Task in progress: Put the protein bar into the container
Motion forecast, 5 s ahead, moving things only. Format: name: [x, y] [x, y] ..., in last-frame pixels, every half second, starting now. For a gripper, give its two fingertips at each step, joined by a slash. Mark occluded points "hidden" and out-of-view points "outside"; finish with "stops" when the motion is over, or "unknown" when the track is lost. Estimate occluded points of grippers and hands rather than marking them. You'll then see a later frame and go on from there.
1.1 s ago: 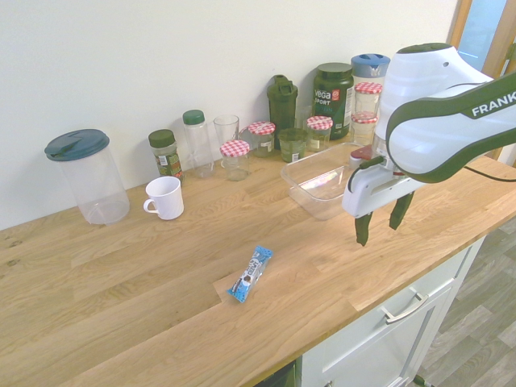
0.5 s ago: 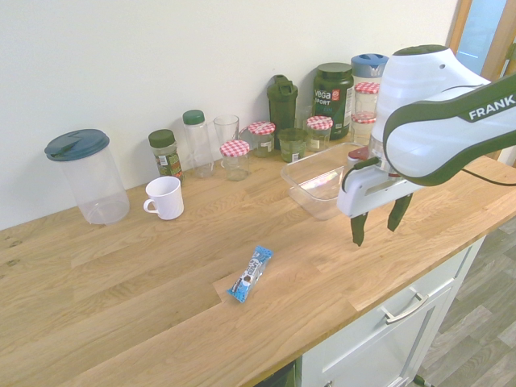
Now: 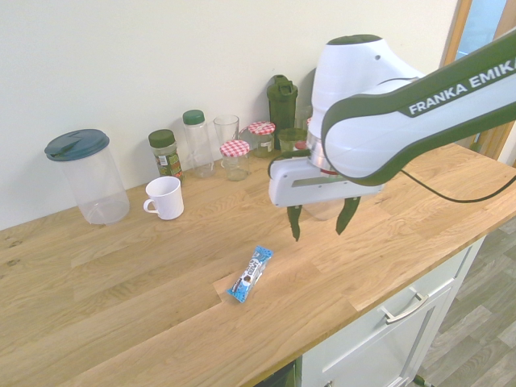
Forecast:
blue wrapped protein bar: [250, 274] [250, 274] [250, 274] [250, 274] [250, 274] [248, 275] [248, 275] [245, 275] [243, 273] [242, 263] [263, 214]
robot gripper: [297, 240]/[339, 235] [261, 252]/[304, 243] [240, 254]/[285, 249] [218, 258]/[263, 256] [218, 268]/[262, 268] [219, 272]/[261, 274] [223, 271]/[259, 273] [231, 271]/[254, 272] [237, 268]/[250, 269] [237, 259]/[249, 260] [256, 211]/[267, 211]

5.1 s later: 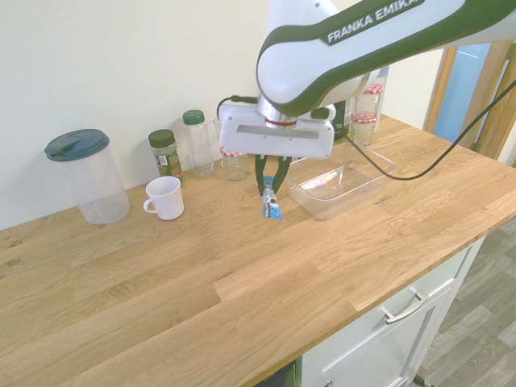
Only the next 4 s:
blue wrapped protein bar: [270, 198] [309, 173] [324, 175] [328, 182] [328, 184] [324, 182] [323, 184] [322, 188] [321, 191]
robot gripper: [262, 195]/[273, 195] [300, 171]/[312, 169] [317, 173]/[329, 171] [322, 180]/[333, 178] [321, 184]/[333, 182] [317, 182]/[328, 180] [316, 184]/[327, 183] [316, 188]/[326, 187] [315, 192]/[326, 190]

